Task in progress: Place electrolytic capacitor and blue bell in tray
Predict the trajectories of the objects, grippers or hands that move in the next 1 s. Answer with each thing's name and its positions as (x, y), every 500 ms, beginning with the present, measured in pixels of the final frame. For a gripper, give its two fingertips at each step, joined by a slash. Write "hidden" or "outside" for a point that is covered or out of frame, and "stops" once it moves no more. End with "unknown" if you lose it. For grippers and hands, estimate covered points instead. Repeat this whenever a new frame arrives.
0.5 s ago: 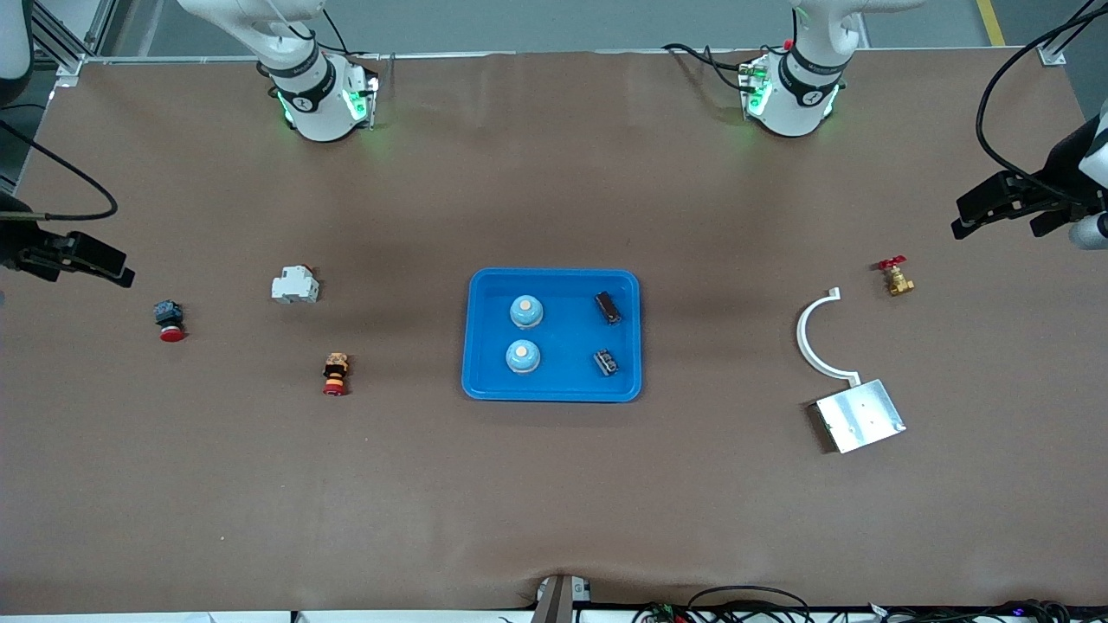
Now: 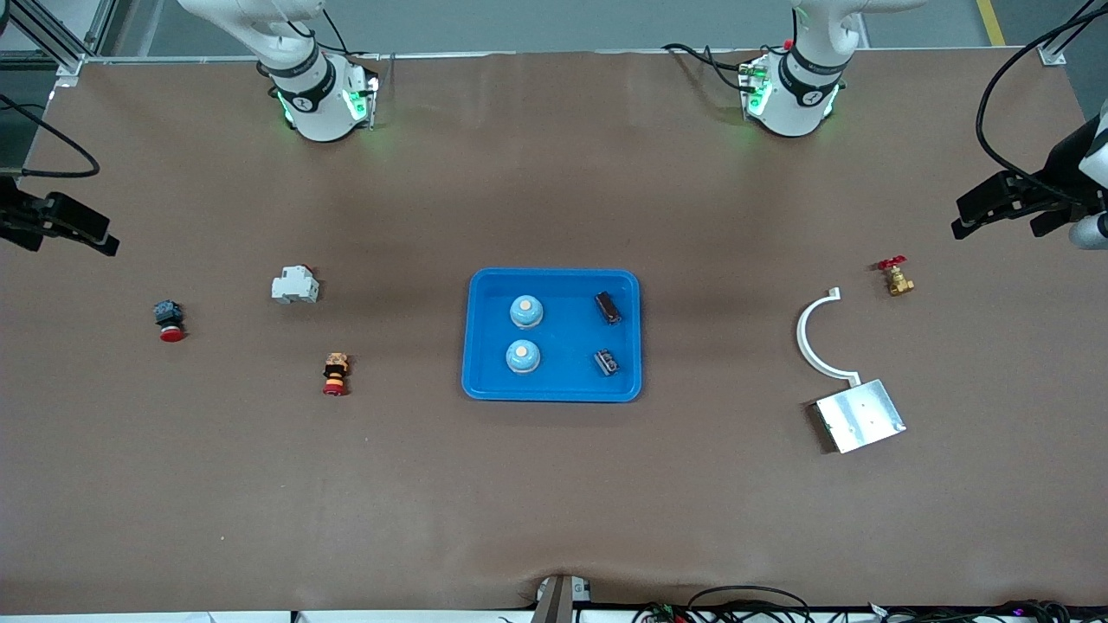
robot's right gripper: (43, 245)/(114, 249) (33, 228)/(102, 232) (30, 223)/(99, 226)

